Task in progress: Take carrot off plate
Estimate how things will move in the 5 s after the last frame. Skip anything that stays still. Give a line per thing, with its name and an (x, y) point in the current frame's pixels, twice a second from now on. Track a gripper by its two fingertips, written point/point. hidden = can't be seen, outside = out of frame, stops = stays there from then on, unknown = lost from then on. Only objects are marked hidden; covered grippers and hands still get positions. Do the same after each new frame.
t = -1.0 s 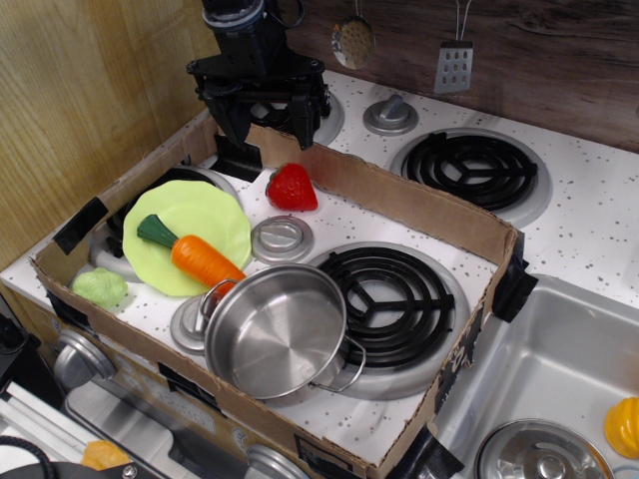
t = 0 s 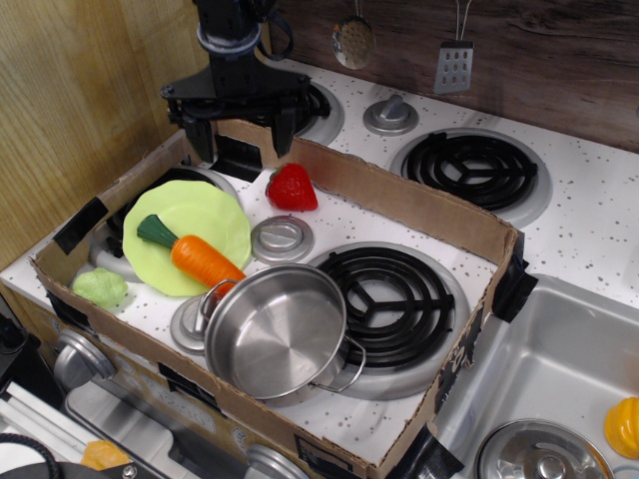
orange toy carrot: (197, 257) (197, 257) (197, 257) (197, 257) (197, 250) (198, 241) (212, 223) (255, 193) (250, 176) (310, 192) (371, 208)
light green plate: (187, 237) (187, 237) (187, 237) (187, 237) (188, 238) (190, 238) (191, 238) (187, 217) stops
black robot gripper: (206, 161)/(283, 155) (189, 197)/(257, 177) (171, 234)/(231, 200) (154, 270)/(206, 222) (155, 267)/(199, 223) (161, 254)/(198, 218) (174, 234)/(203, 202) (216, 208)/(241, 177) (209, 191)/(234, 160) (269, 206)/(294, 175) (329, 222)/(354, 190)

